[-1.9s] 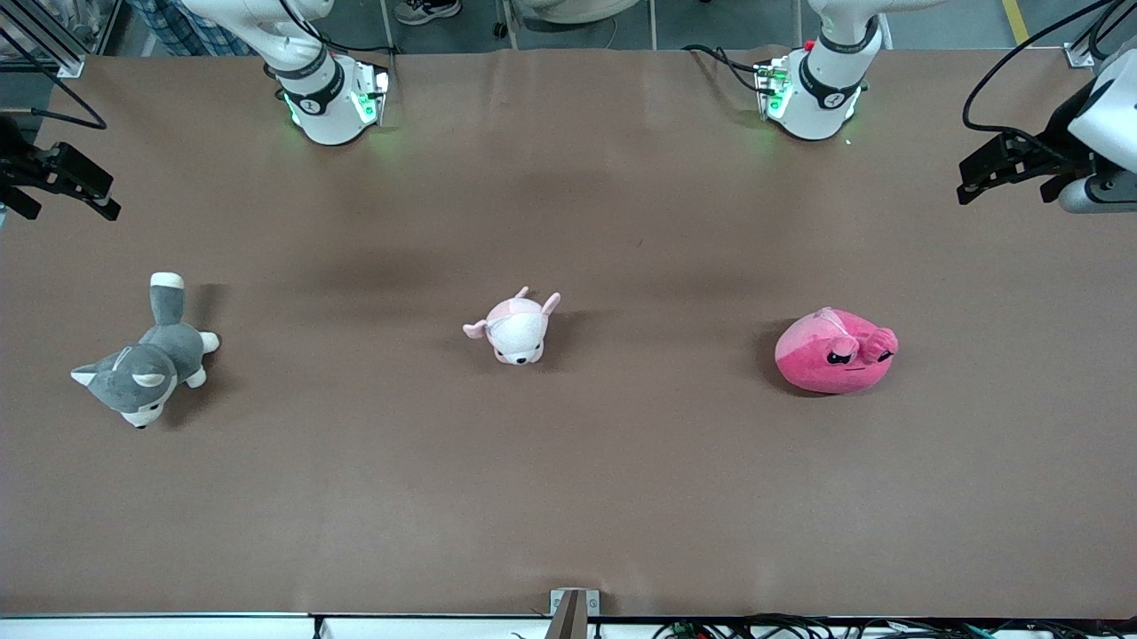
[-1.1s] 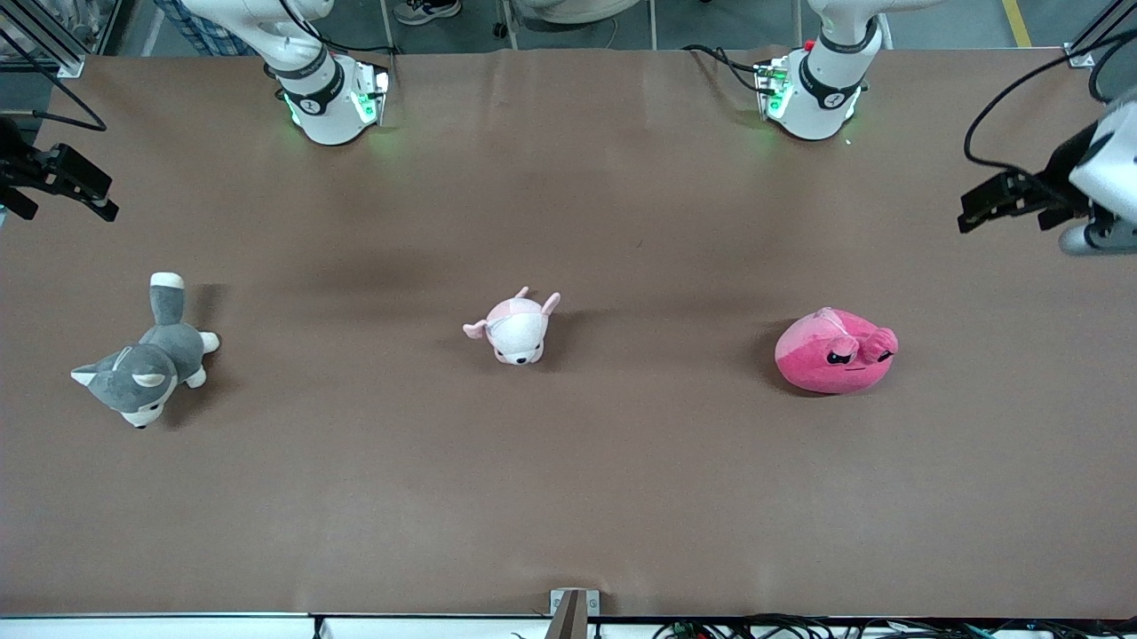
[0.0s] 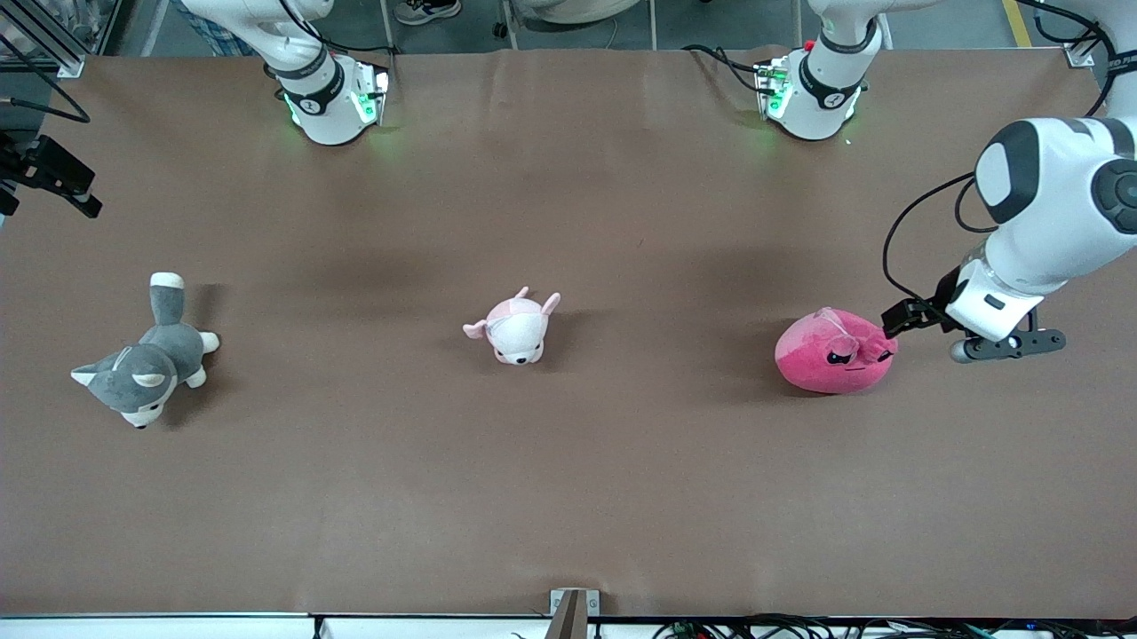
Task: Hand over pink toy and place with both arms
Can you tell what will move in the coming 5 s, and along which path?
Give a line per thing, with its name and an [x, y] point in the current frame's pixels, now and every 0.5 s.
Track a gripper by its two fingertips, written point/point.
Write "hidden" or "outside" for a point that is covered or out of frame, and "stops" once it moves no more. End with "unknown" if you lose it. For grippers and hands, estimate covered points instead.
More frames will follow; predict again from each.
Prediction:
bright pink round plush toy: [835, 351] [835, 351] [835, 350] [819, 345] [783, 322] [727, 305] [605, 282] [495, 274] [485, 261] [477, 253] [472, 258]
robot's left gripper: [890, 333]/[944, 327] [882, 345]/[922, 340] [877, 355]/[901, 352] [862, 354]/[867, 353] [829, 325]/[834, 325] [742, 284]/[747, 283] [633, 257]/[638, 256] [519, 251]/[524, 249] [487, 234]/[492, 233] stops
robot's right gripper: [18, 209]/[95, 212] [6, 207]/[85, 210] [5, 208]/[84, 212] [9, 212]/[87, 215] [23, 213]/[98, 216] [119, 209]/[174, 196] [230, 206]/[260, 188] [317, 214]/[342, 193] [361, 232]/[390, 211] [386, 240]/[418, 219] [405, 251]/[437, 232]

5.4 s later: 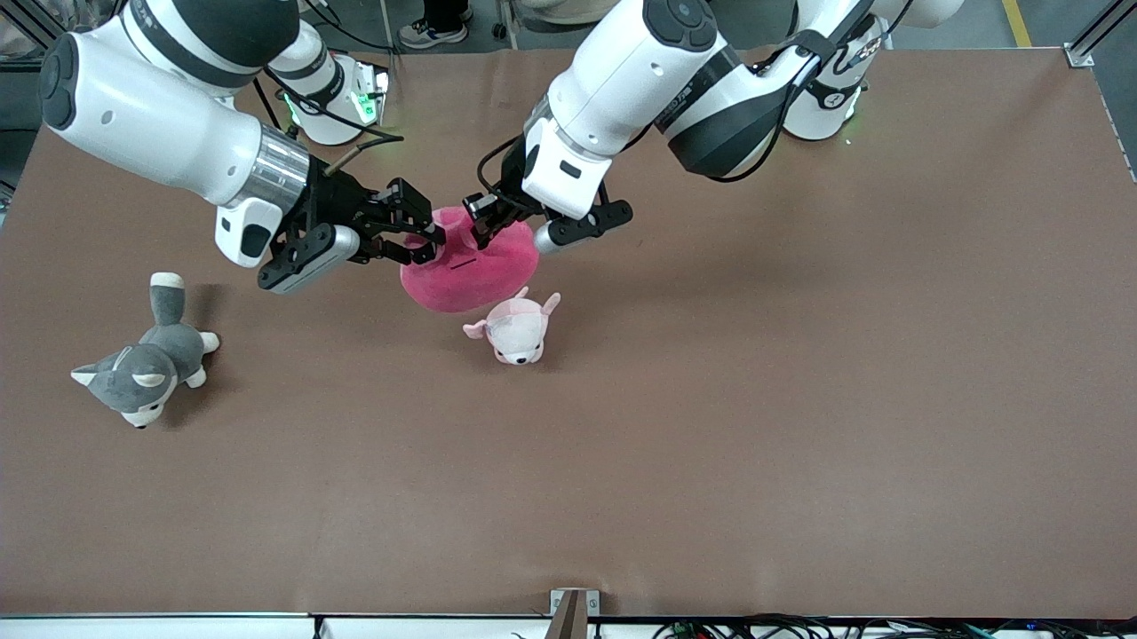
bright pink round plush toy: [469, 261] [454, 274] [439, 286] [426, 289] [320, 334] [311, 342] [320, 343] [334, 342] [342, 345] stops
robot's left gripper: [477, 237]/[482, 235] [477, 237]/[482, 235] [465, 240]/[494, 231] [512, 295]/[565, 273] [689, 343]/[747, 320] [825, 325]/[894, 310] [919, 289]/[993, 278] [968, 248]/[1042, 243] [957, 251]/[1031, 248] stops
robot's right gripper: [411, 257]/[443, 238] [428, 254]/[434, 250] [432, 252]/[436, 249] [378, 273]/[383, 271] [285, 322]/[289, 321] [262, 341]/[264, 341] [277, 338]/[280, 337] [289, 339]/[291, 339] [301, 343]/[303, 343] [304, 345]/[307, 344] [244, 344]/[266, 343]

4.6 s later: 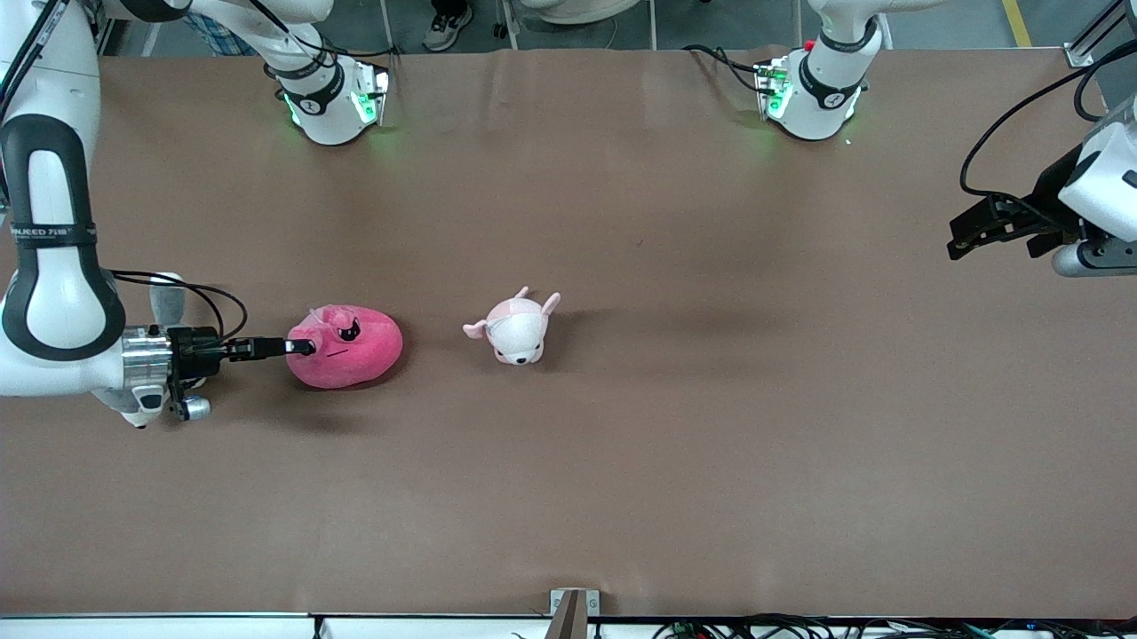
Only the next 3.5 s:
robot's left gripper: [954, 254]/[1027, 251] [956, 254]/[1028, 251] [963, 254]/[1036, 250] [976, 239]/[1050, 234] [951, 235]/[1026, 232] [956, 232]/[1030, 229] stops
robot's right gripper: [303, 345]/[308, 344] [222, 341]/[248, 339] [105, 317]/[154, 315] [7, 307]/[82, 305] outside/[61, 295] outside/[78, 280] [31, 253]/[103, 255] [36, 237]/[107, 240]

